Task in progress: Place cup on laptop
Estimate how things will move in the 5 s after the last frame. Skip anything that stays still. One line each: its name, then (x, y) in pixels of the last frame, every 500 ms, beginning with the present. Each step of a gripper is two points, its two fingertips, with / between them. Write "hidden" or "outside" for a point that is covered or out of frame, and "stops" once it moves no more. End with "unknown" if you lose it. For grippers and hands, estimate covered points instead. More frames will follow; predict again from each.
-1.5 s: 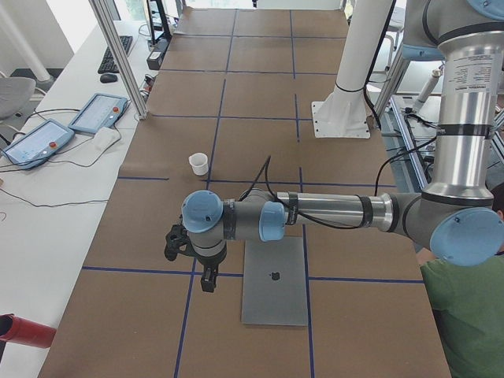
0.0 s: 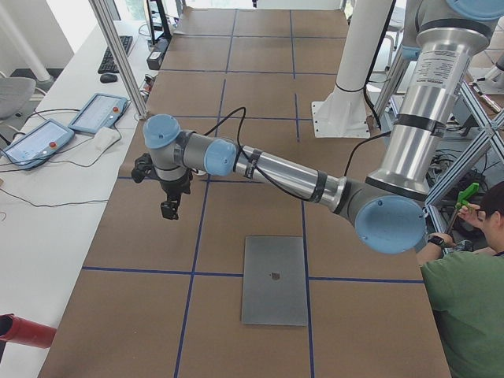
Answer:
white cup: (198, 164) (198, 164) (198, 164) (198, 164) (198, 164) (198, 164) (198, 164) (198, 162) (198, 160) (199, 166) (201, 176)
robot's left gripper: (175, 218)/(187, 195) (178, 185)/(188, 165) (190, 163)/(197, 145) (183, 160)/(191, 144) (182, 163)/(190, 147) (184, 164)/(192, 149) (188, 166)/(195, 153) (189, 169)/(194, 158) (191, 164)/(192, 162) (181, 160)/(182, 158) (184, 179)/(185, 176)

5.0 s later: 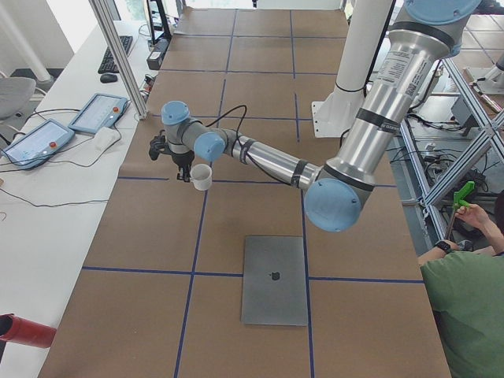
white cup: (201, 177) (239, 221) (266, 257) (270, 271) stops
robot's left gripper: (187, 182)/(188, 179) (228, 230)/(229, 226) (250, 265)/(249, 261) (253, 277)/(253, 272) (257, 275)/(257, 270) (258, 280)/(257, 264) (256, 283)/(257, 258) (243, 291)/(248, 265) (220, 281)/(228, 254) (220, 276)/(227, 247) (226, 280)/(231, 250)

